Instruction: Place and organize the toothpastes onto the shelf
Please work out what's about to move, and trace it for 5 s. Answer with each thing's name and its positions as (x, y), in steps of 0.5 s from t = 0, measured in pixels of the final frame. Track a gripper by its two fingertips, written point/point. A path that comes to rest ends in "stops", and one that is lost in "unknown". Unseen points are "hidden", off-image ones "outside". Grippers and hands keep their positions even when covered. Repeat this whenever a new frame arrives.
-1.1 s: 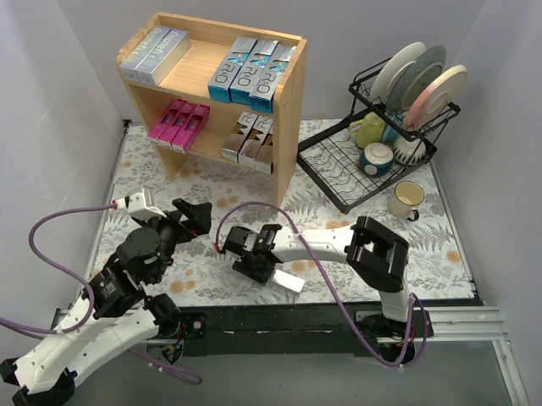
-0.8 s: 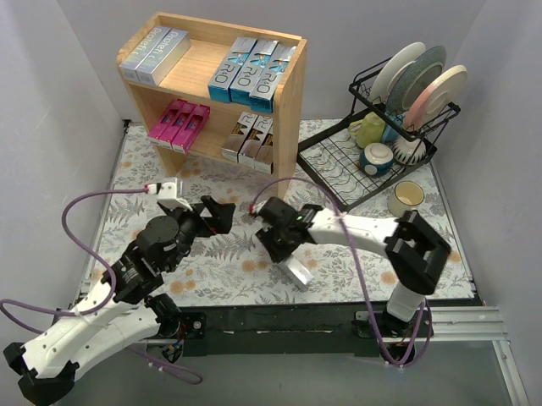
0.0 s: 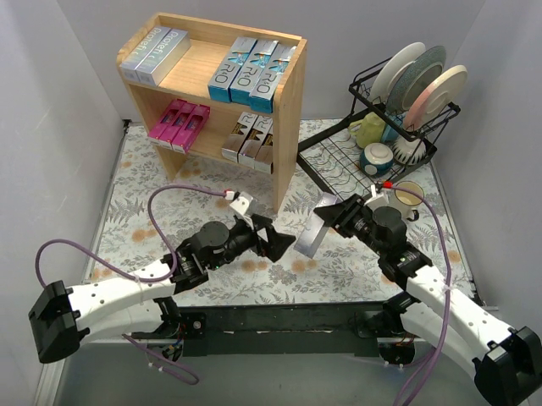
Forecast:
silver toothpaste box: (316, 225) (321, 220) (324, 217) (322, 216) (319, 215) (314, 182) (291, 88) (244, 58) (192, 60) (182, 61) (181, 62)
robot's left gripper: (272, 220)/(296, 236) (292, 233)/(316, 257) (298, 226)/(319, 246) (305, 224)/(317, 235) (301, 223)/(313, 233) (295, 195)/(309, 205) (270, 100)/(288, 109) (207, 53)/(226, 56) (167, 59)/(183, 59) (165, 73)/(181, 73) (163, 71)/(181, 72)
robot's right gripper: (316, 208)/(321, 213) (328, 199)/(330, 205) (327, 199)/(330, 205) (327, 199)/(328, 205) (330, 196)/(334, 208) (359, 201)/(377, 208) (357, 204)/(383, 207) (348, 208)/(376, 207) (344, 207)/(373, 204) (343, 208)/(371, 204) (340, 210)/(368, 205)

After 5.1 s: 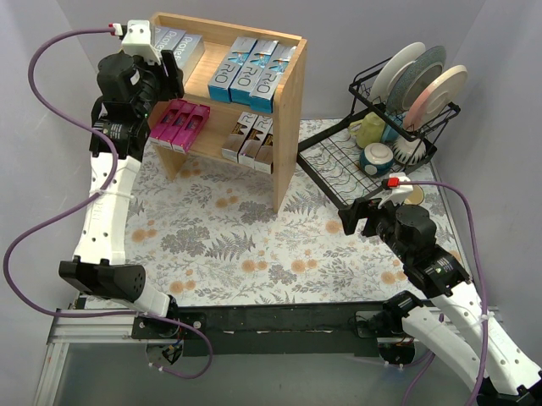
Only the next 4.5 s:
robot's left gripper: (159, 70)/(180, 71) (142, 64)/(178, 66) (154, 60)/(188, 72) (164, 60)/(184, 68) (160, 58)/(181, 64) (143, 52)/(183, 58) (90, 78)/(141, 74) (78, 201)/(116, 183) (85, 212)/(118, 193) (88, 207)/(122, 190)
robot's right gripper: (340, 210)/(367, 205) (338, 212)/(365, 206) (337, 213)/(364, 206) (337, 214)/(364, 206) (337, 214)/(364, 206) (338, 214)/(365, 206) (348, 210)/(378, 203) (374, 201)/(409, 200) (380, 199)/(415, 200) (381, 196)/(417, 197)

